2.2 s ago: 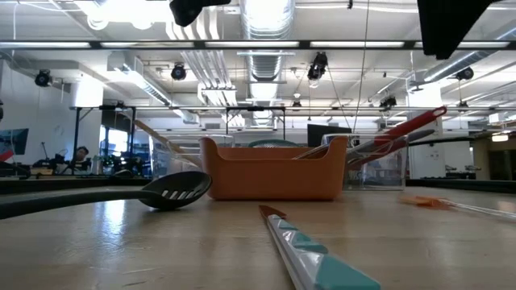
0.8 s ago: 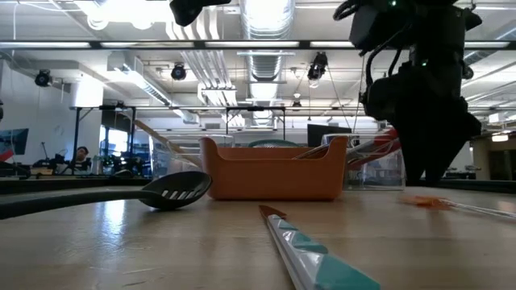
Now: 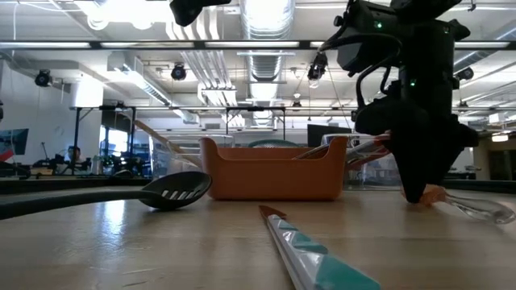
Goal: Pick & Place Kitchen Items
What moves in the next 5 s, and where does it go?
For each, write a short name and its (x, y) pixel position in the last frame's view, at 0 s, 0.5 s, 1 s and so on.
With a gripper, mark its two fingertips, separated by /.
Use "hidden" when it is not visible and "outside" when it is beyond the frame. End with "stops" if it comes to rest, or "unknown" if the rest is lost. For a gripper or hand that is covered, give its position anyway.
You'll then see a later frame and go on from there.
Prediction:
orange basting brush with clear handle: (460, 204) hidden hidden hidden hidden hidden hidden hidden (217, 26) (201, 108) (199, 148)
robot's left gripper: (227, 2)/outside (226, 2)/outside (230, 3)/outside outside outside outside outside outside (208, 49)/(208, 48) (191, 110)/(192, 110) (187, 143)/(188, 143)
robot's right gripper: (421, 215)/(432, 213) (417, 162)/(418, 162) (344, 9)/(345, 10) outside outside outside outside outside outside outside outside

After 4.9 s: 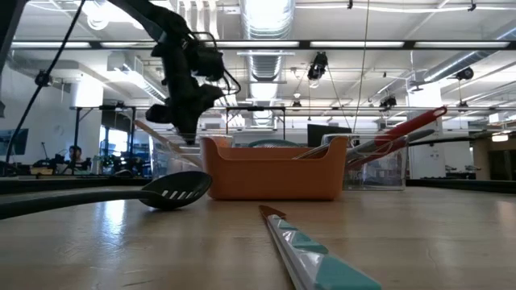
orange basting brush with clear handle: (198, 145) (201, 159) (206, 174) stops
knife with teal and white handle: (306, 248) (306, 248) (306, 248) (306, 248) (306, 248) (306, 248) (306, 248) (306, 248) (306, 248) (358, 237) (406, 225)
robot's left gripper: (188, 139)/(189, 139) (184, 152)/(185, 151) (195, 132)/(207, 125) (208, 50)/(215, 39) outside outside outside outside outside outside outside
robot's right gripper: outside outside outside outside outside outside (249, 10)/(253, 13) (228, 114)/(297, 158) outside outside (416, 288)/(419, 288)

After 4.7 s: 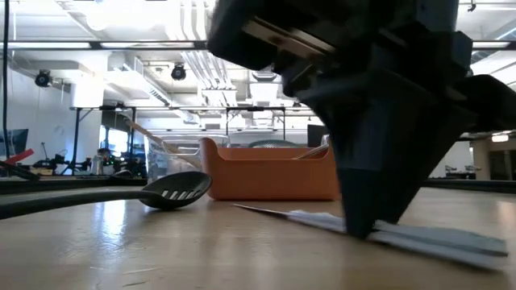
knife with teal and white handle: (379, 232) (423, 220) hidden hidden hidden hidden hidden hidden hidden hidden hidden
robot's left gripper: outside outside outside outside outside outside outside outside outside (283, 53)/(284, 50) (286, 102)/(288, 100)
robot's right gripper: outside (435, 218)/(438, 217) outside outside outside outside outside outside outside outside outside

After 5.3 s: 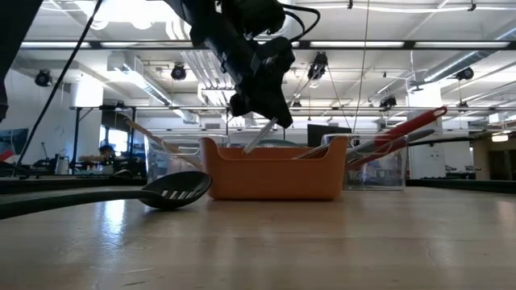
knife with teal and white handle: (268, 129) (276, 142) (284, 154) (288, 159) (290, 159) stops
black slotted spoon: (111, 196) (111, 196) (111, 196) (111, 196) (111, 196) (111, 196) (111, 196) (111, 196) (109, 195) (106, 194) (141, 120)
robot's left gripper: (282, 118)/(283, 117) (277, 146)/(278, 145) (271, 162)/(274, 160) (256, 137)/(261, 131) (225, 77)/(232, 68) (188, 43)/(204, 28) (176, 76)/(199, 67) (149, 127)/(183, 120) (109, 203)/(150, 195) (76, 246)/(93, 247) (154, 104)/(166, 99)

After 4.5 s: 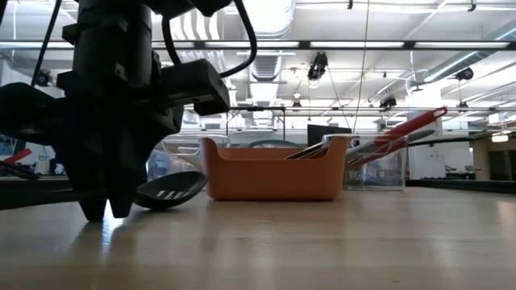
black slotted spoon: (106, 194) (141, 120) (175, 45) (234, 33) (269, 20) hidden hidden hidden hidden hidden hidden
robot's left gripper: (76, 246)/(93, 247) (154, 104)/(166, 99) (191, 17)/(198, 9) (235, 11)/(240, 4) outside outside outside outside outside outside outside

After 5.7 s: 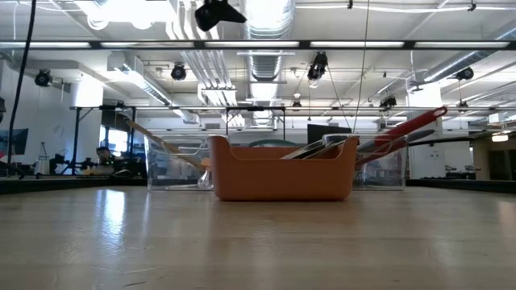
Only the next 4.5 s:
black slotted spoon: hidden hidden (364, 5) (363, 34) (376, 79) (387, 108) (394, 125) (403, 139) stops
robot's left gripper: (241, 21)/outside (218, 31)/(222, 11) (191, 31)/(195, 7) (196, 29)/(198, 1) (200, 27)/outside stops
robot's right gripper: outside outside outside (349, 44)/(353, 47) (375, 93)/(379, 94) (388, 118)/(392, 119) (389, 132)/(394, 132) (378, 102)/(393, 107) outside/(329, 7) (400, 18)/(400, 19)

